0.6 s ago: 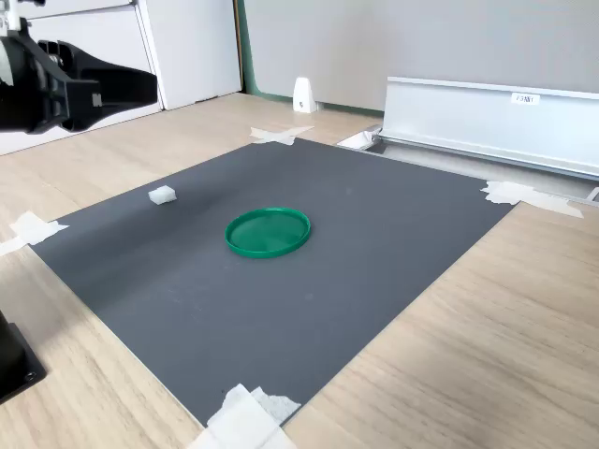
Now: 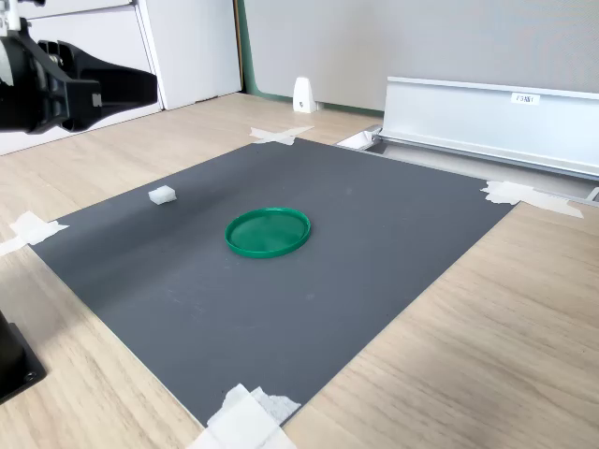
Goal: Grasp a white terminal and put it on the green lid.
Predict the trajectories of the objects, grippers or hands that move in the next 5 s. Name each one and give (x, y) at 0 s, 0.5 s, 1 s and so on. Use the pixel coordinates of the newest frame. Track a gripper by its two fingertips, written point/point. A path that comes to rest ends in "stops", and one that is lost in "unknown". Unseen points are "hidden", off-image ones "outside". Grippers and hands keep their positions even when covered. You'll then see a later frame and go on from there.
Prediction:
gripper: (146, 86)/(146, 86) (171, 102)/(171, 102) (150, 57)/(150, 57) (97, 56)/(97, 56) (81, 94)/(91, 91) (79, 107)/(147, 88) (80, 133)/(143, 113) (107, 153)/(162, 133) (126, 190)/(178, 168) (136, 200)/(186, 179) (138, 200)/(183, 181)

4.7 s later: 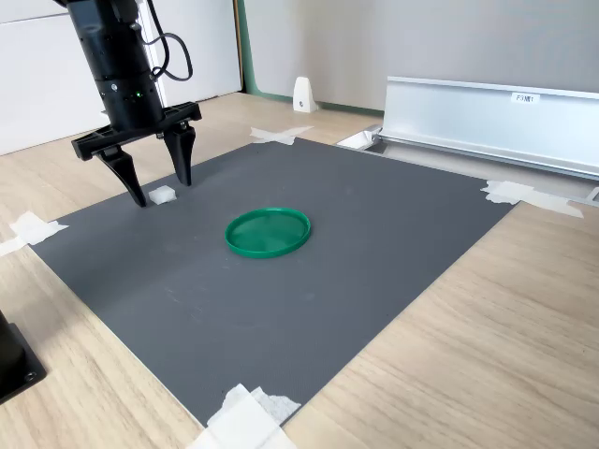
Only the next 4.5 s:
white terminal block: (162, 195) (163, 175) (165, 155) (178, 119) (222, 172) (259, 224) (265, 226) stops
gripper: (136, 201)/(186, 180) (141, 199)/(180, 183) (149, 196)/(170, 188) (165, 120)/(187, 111) (245, 144)/(272, 136) (243, 219)/(270, 211) (238, 226)/(285, 212) (191, 104)/(251, 84) outside outside

